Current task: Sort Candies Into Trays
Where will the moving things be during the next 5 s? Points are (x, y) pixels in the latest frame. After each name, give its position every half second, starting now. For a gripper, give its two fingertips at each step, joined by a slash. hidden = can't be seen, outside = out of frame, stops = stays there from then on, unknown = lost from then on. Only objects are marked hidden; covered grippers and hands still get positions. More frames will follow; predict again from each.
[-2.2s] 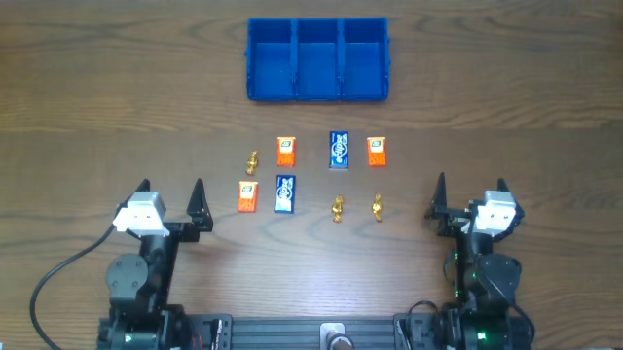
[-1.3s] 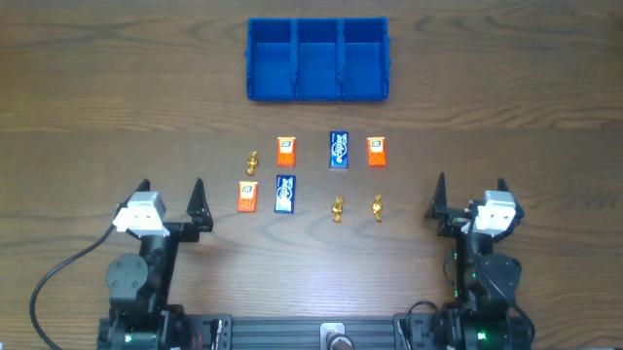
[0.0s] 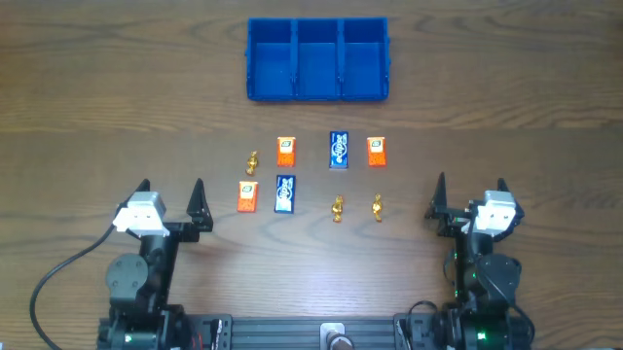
orange Tic Tac box: (247, 196) (247, 196) (247, 196) (247, 196) (247, 196) (247, 196) (247, 196) (247, 196) (247, 196) (247, 196) (253, 179)
robot's left gripper: (155, 174)/(206, 178) (155, 174)/(206, 178) (155, 174)/(206, 178) (144, 176)/(196, 175) (190, 149)/(237, 157) (239, 170)/(279, 177) (231, 188)/(272, 192) (233, 191)/(271, 194) (239, 191)/(268, 193) (245, 191)/(264, 191) (251, 179)/(266, 180)

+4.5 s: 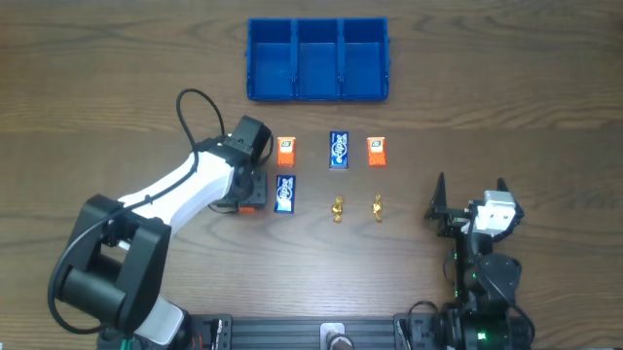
orange Tic Tac box: (247, 196) (254, 178) (263, 92) (267, 56) (269, 66) (270, 75) stops
robot's left gripper: (246, 190)/(263, 191) (252, 174)/(267, 174) (266, 38)/(284, 38) (265, 45)/(280, 45) (257, 41)/(295, 42) (286, 77)/(328, 81) (277, 153)/(312, 154) (282, 151)/(311, 152) (290, 151)/(305, 152) (293, 106)/(308, 106) (258, 16)/(274, 15)

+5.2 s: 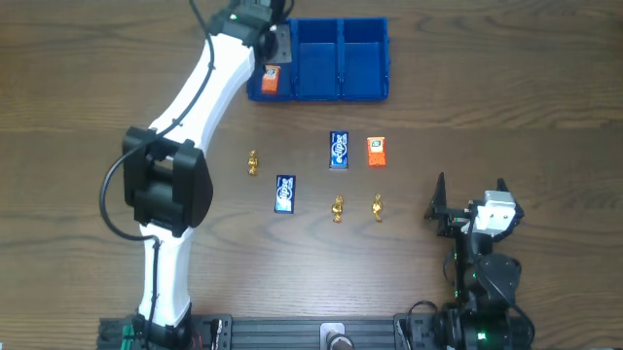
robot's left gripper: (270, 41)/(285, 41) (265, 45)/(290, 46) (299, 42)/(337, 45) (378, 140)/(413, 146) (376, 149)/(410, 151) (373, 151)/(406, 152) (378, 153)/(397, 153) (378, 149)/(392, 149) (304, 38)/(321, 35) (275, 45)/(290, 45) (275, 51)/(289, 51)

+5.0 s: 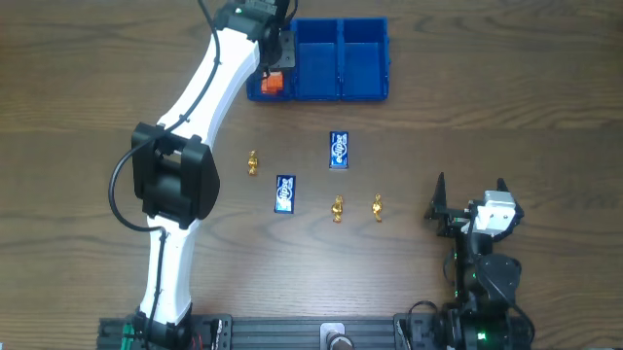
robot's left gripper: (275, 51)/(289, 51) (266, 50)/(292, 50) (249, 9)/(295, 9) (155, 8)/(223, 19) (112, 139)/(179, 149) (147, 164)/(203, 175) (155, 171)/(208, 181) stops
robot's right gripper: (445, 172)/(500, 178) (445, 172)/(500, 178) (445, 172)/(500, 178) (445, 172)/(500, 178) (445, 172)/(500, 178) (445, 172)/(500, 178) (445, 172)/(500, 178) (445, 172)/(500, 178) (445, 168)/(500, 173) (424, 131)/(479, 126) (289, 142)/(336, 133)

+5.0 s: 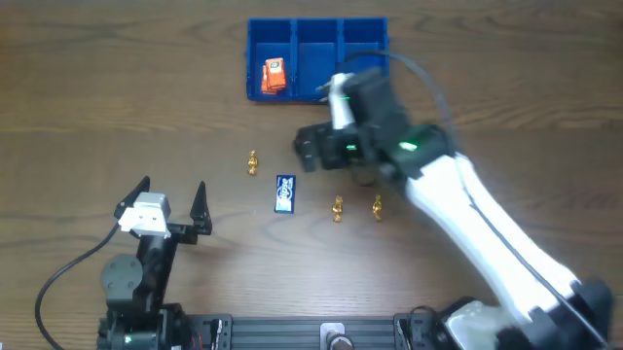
blue Eclipse mint tin: (285, 193) (285, 193) (285, 193) (285, 193) hidden hidden hidden hidden hidden hidden (316, 74)
robot's right gripper: (289, 142)/(336, 133) (259, 181)/(306, 177) (264, 191)/(308, 190) (270, 190)/(304, 190) (278, 190)/(290, 190) (278, 77)/(294, 76) (313, 20)/(329, 20) (310, 41)/(324, 40) (304, 47)/(329, 47) (303, 58)/(351, 56) (324, 135)/(369, 135)

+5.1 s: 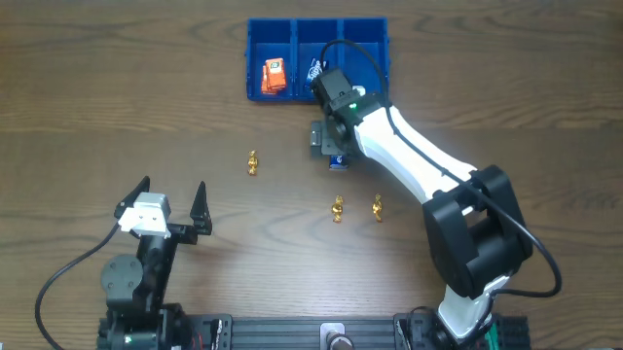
blue Eclipse mint tin: (339, 150) (339, 150) (339, 150) (337, 151) hidden hidden hidden hidden hidden hidden (328, 73)
robot's right gripper: (322, 139)/(366, 140) (319, 147)/(361, 149) (323, 147)/(354, 149) (331, 147)/(343, 148) (313, 86)/(328, 86) (305, 33)/(320, 34) (306, 43)/(320, 44) (307, 49)/(324, 50) (300, 49)/(332, 50) (243, 94)/(282, 87) (234, 153)/(267, 149)

